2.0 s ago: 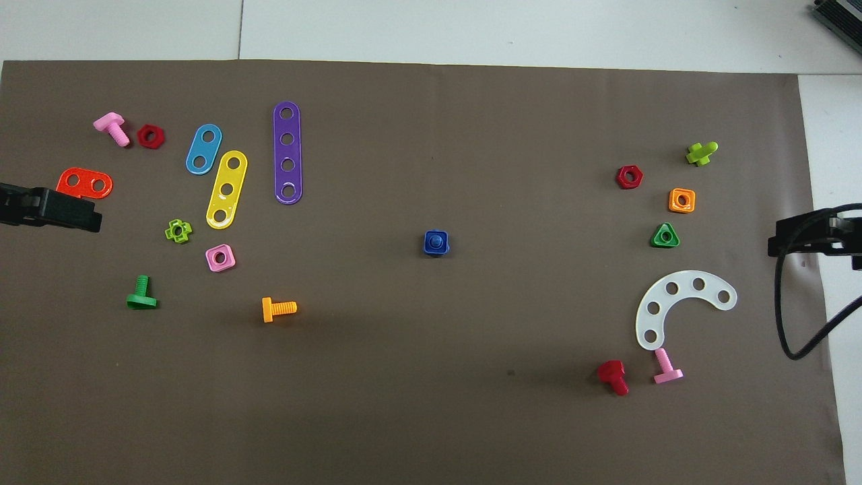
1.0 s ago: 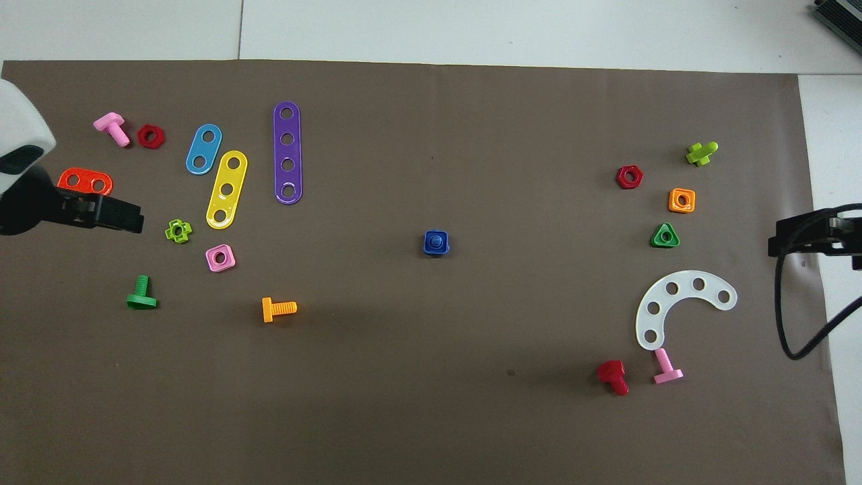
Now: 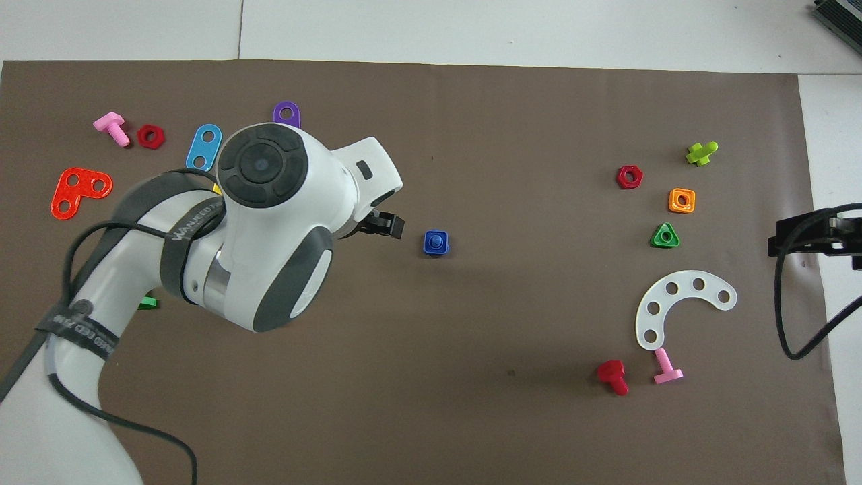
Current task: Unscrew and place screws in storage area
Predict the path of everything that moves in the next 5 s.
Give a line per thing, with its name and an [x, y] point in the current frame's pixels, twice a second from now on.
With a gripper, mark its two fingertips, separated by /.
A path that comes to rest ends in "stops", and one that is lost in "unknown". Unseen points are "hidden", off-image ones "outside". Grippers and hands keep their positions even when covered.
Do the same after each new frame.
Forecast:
blue square nut: [435, 243] [435, 243] [435, 243] [435, 243] hidden hidden hidden hidden hidden [360, 229] [258, 219]
robot's left gripper: [401, 227]/[347, 215] [446, 226]/[397, 217] [457, 225]/[409, 217] [455, 232]/[408, 225] [455, 238]/[413, 233] [455, 243]/[415, 238] [447, 244]/[423, 241] [448, 238]/[425, 236] [441, 232]/[416, 230] [344, 229]/[318, 229] [259, 220]/[234, 219]

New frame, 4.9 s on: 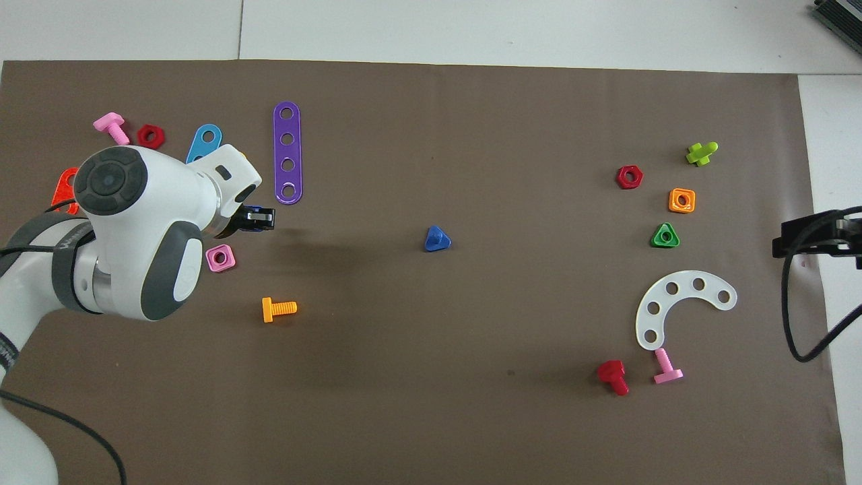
blue triangular-head screw: [436, 240] [436, 240] [436, 240] hidden hidden hidden [507, 201] [608, 209] [621, 233] stops
robot's left gripper: [259, 219]/[234, 219] [265, 226]/[242, 225] [274, 226]/[227, 220] [224, 191]/[165, 186] [114, 166]/[40, 158] [113, 215]/[39, 206] stops
robot's right gripper: [857, 259]/[779, 251] [688, 216]/[623, 215] [493, 218]/[440, 215] [456, 235]/[410, 236] [457, 236]/[425, 237] [445, 237]/[436, 237] [521, 193]/[510, 192] [617, 209]/[607, 209] [630, 235]/[620, 235] [661, 218]/[614, 218] [761, 191]/[698, 187]

